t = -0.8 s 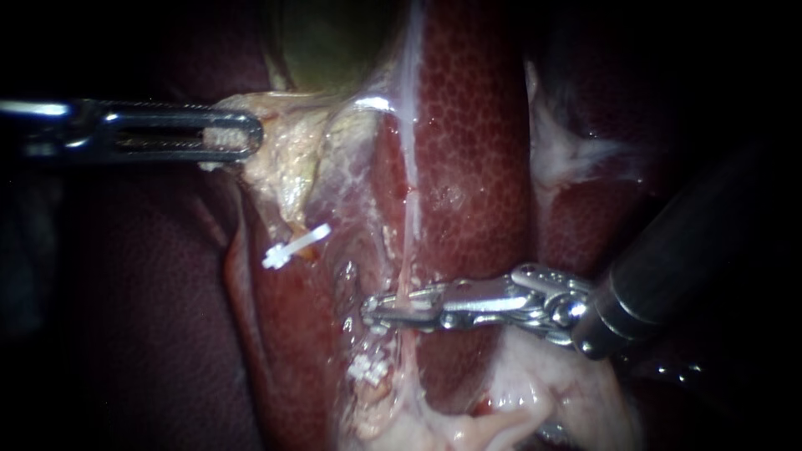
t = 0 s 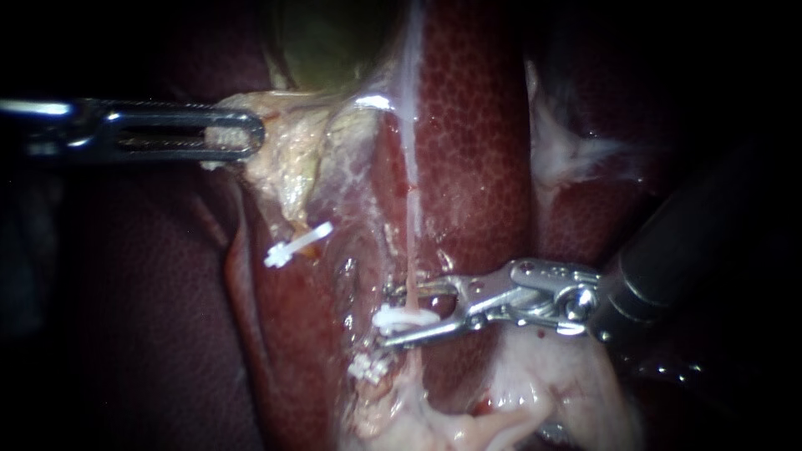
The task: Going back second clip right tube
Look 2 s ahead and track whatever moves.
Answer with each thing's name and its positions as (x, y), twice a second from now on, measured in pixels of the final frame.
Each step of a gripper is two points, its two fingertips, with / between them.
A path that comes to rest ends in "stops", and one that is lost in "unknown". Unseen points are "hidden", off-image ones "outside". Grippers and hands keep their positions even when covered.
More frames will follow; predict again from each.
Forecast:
green gallbladder with pale neck: (317, 90) (316, 90) (323, 92) (331, 94) (337, 95)
white surgical clip: (298, 246) (296, 247) (318, 252) (341, 257) (358, 261)
left gripper: (264, 130)/(259, 138) (261, 130)/(256, 138) (287, 141)/(282, 149) (313, 151)/(308, 161) (335, 159)/(330, 170)
right gripper: (392, 293)/(381, 343) (422, 281)/(417, 341) (440, 260)/(439, 326) (458, 240)/(461, 310) (472, 224)/(479, 298)

